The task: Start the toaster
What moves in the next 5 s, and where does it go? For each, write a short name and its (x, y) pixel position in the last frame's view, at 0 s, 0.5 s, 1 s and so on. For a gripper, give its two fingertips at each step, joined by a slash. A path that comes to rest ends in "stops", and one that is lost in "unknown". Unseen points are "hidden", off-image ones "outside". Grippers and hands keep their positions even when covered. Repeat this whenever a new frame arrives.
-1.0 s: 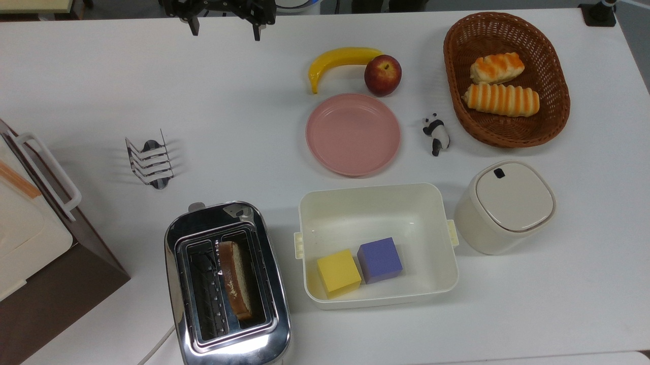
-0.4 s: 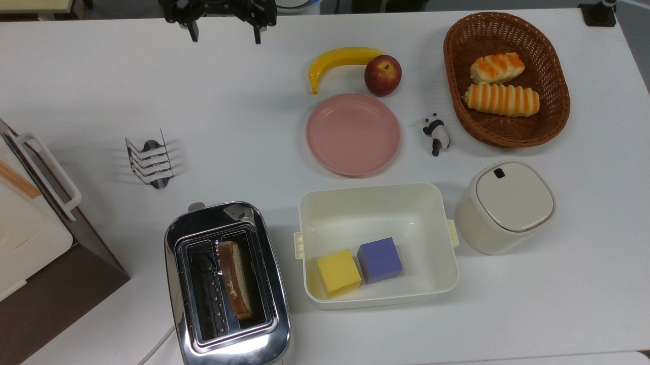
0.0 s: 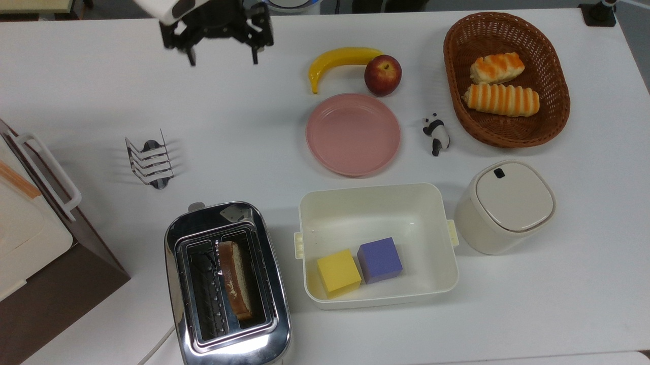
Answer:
gripper: (195, 62)/(252, 60) (162, 117)/(199, 116) (172, 172)/(173, 172) (179, 205)/(180, 204) (185, 208)/(186, 208) (202, 214)/(203, 214) (208, 221)/(209, 221) (208, 224)/(208, 224) (204, 210)/(205, 210) (226, 166)/(227, 166) (239, 103)/(240, 103)

